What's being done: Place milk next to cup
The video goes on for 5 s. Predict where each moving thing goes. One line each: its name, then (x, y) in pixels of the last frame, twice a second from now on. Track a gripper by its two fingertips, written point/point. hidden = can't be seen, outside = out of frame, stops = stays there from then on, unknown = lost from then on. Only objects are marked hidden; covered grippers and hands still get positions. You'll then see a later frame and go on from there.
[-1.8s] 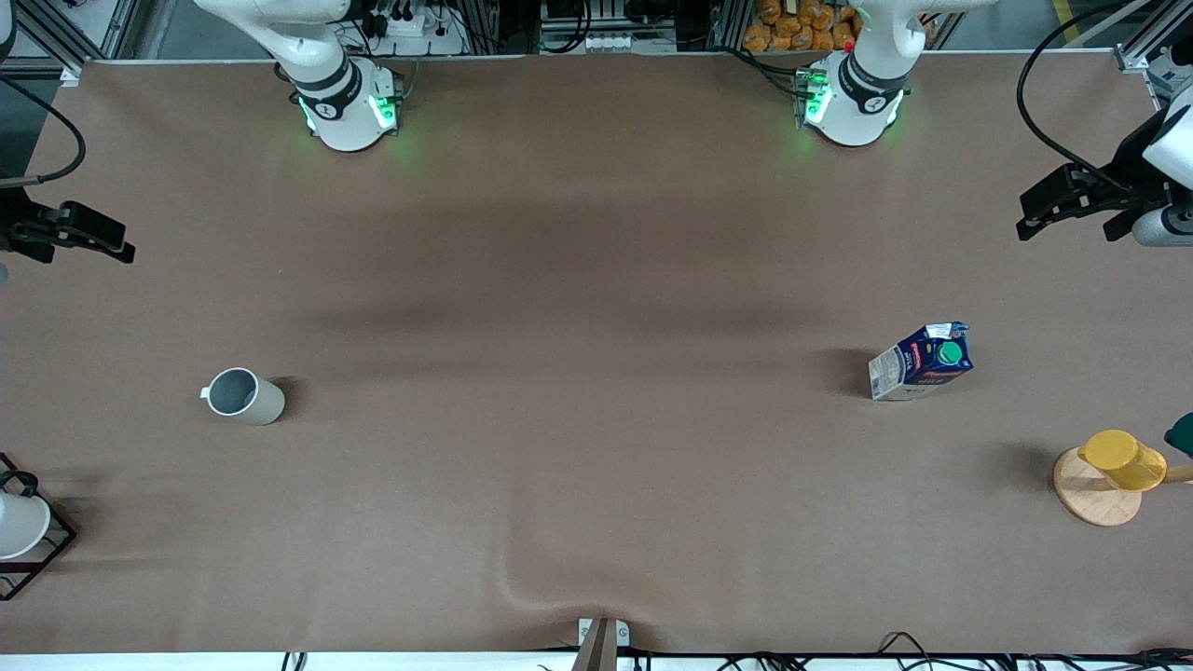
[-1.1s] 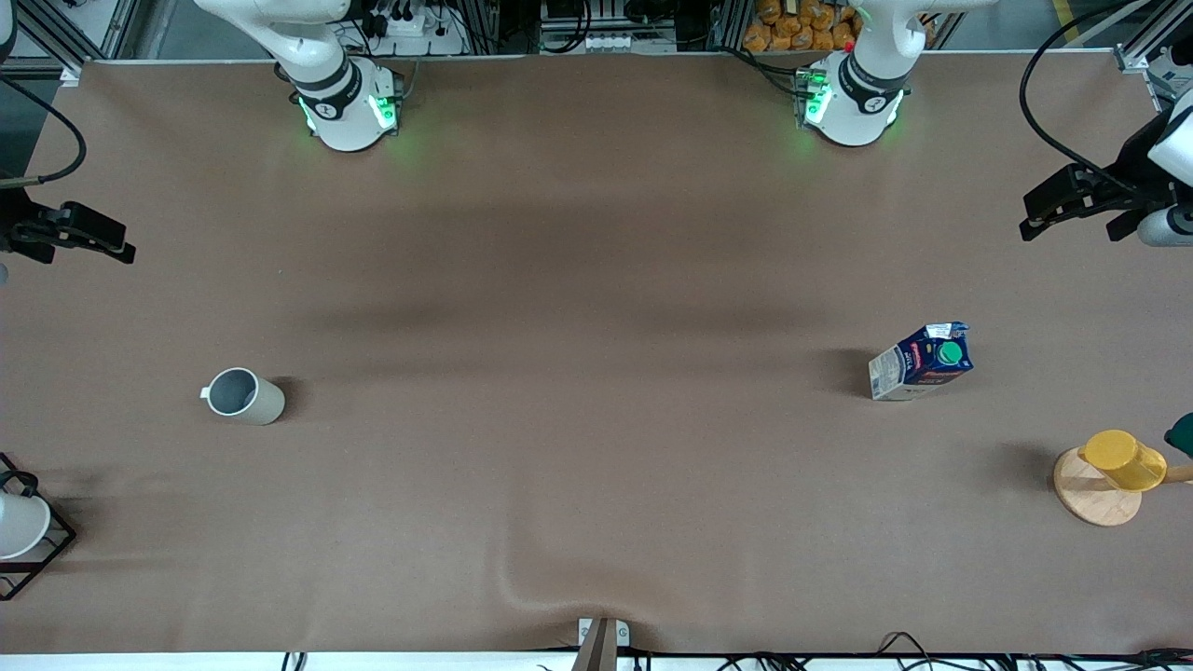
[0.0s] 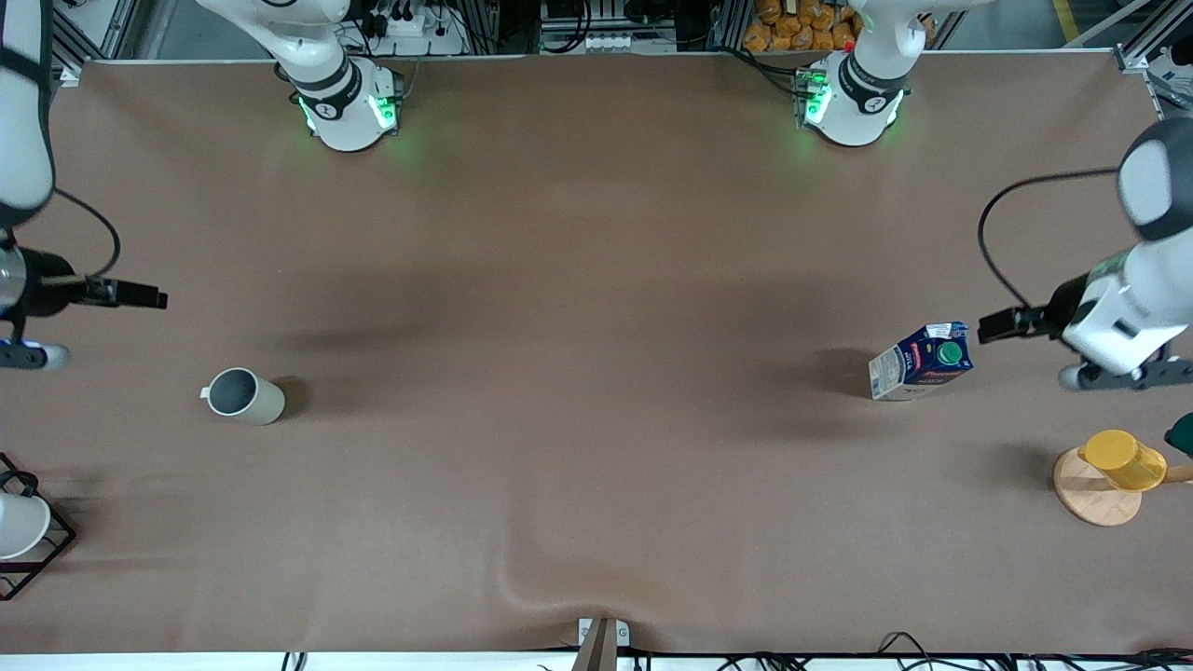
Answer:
grey cup: (244, 395) (244, 395) (244, 395) (244, 395) (244, 395) (246, 395) (302, 392) (388, 385) (549, 369) (583, 375) (589, 380)
blue and white milk carton: (921, 362) (921, 362) (921, 362) (921, 362) (921, 362) (924, 364) (940, 353) (946, 331) (909, 307) (882, 299) (841, 292)
robot's left gripper: (983, 338)/(1047, 334) (943, 358)/(1002, 353) (939, 351)/(996, 345) (929, 354)/(985, 349) (926, 350)/(966, 349) (930, 356)/(958, 356) (952, 346)/(981, 345) (963, 314)/(993, 314) (918, 291)/(949, 291) (901, 286)/(931, 286) (834, 274)/(863, 272)
robot's right gripper: (101, 297)/(162, 301) (144, 368)/(198, 362) (154, 409)/(204, 384) (178, 428)/(224, 396) (210, 418)/(229, 405) (219, 410)/(221, 409) (253, 410)/(255, 408) (357, 409)/(358, 407) (531, 378)/(532, 376) (561, 393)/(562, 391) (570, 395)/(576, 382)

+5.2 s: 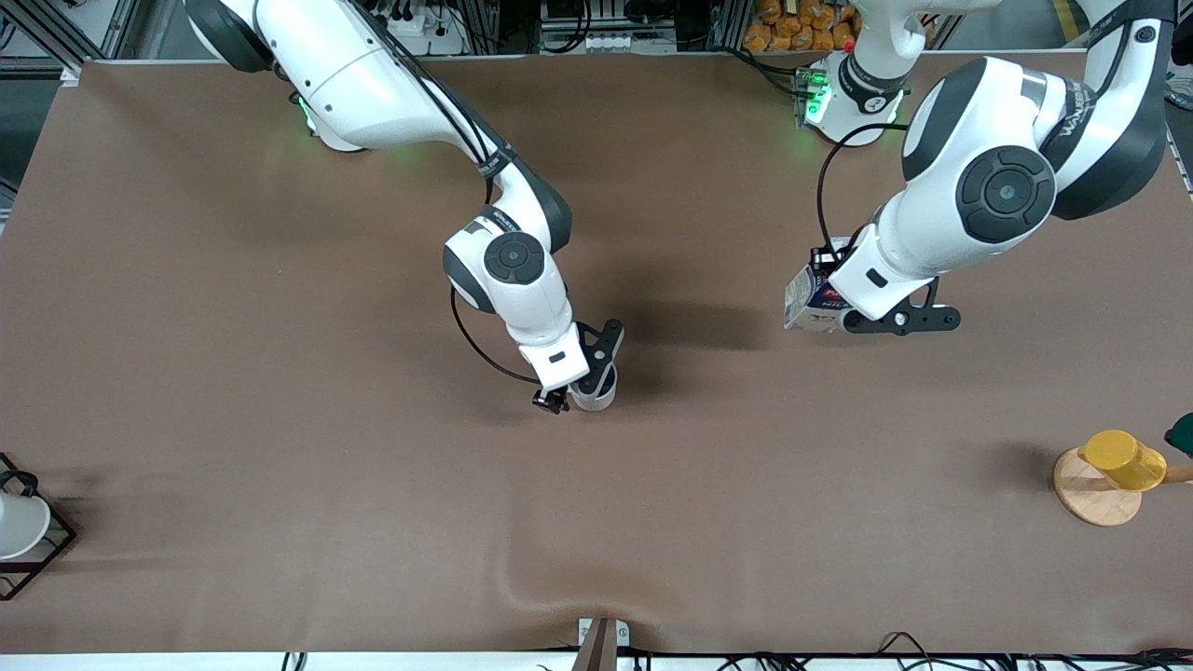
blue and white milk carton: (824, 289) (753, 276) (675, 276) hidden hidden (604, 319) stops
robot's left gripper: (828, 272)/(857, 271) (757, 253)/(783, 250) (658, 253)/(683, 252) (598, 262)/(623, 262) (600, 295)/(624, 294) (607, 306)/(631, 303) (600, 306)/(625, 303) (590, 303)/(619, 300) (587, 307)/(621, 304) (578, 312)/(624, 308) (578, 306)/(634, 294)
robot's right gripper: (563, 407)/(575, 380) (511, 431)/(544, 385) (351, 425)/(401, 383) (207, 385)/(269, 355) (145, 307)/(218, 291) (100, 267)/(175, 257) (61, 253)/(138, 250) (31, 250)/(108, 249) stops

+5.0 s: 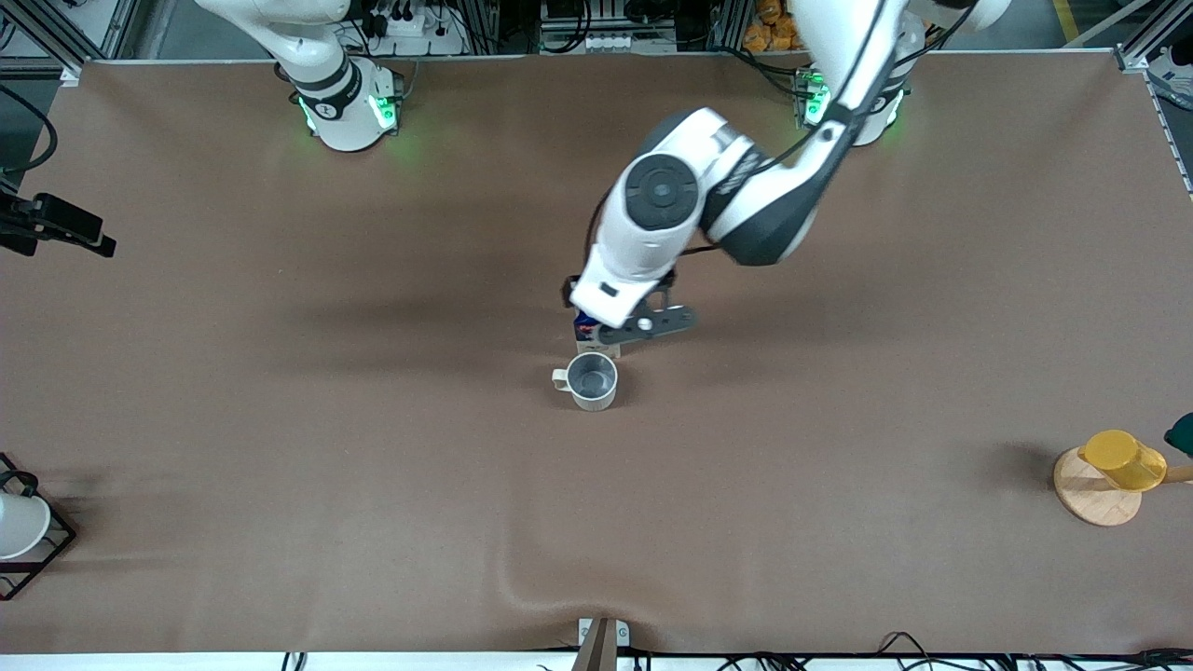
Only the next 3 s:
robot's left gripper: (587, 305)/(644, 292) (751, 293)/(817, 276) (911, 274)/(980, 264) (1003, 231)/(1074, 226) (1000, 229)/(1073, 223) (980, 225)/(1058, 220) (992, 228)/(1070, 222)

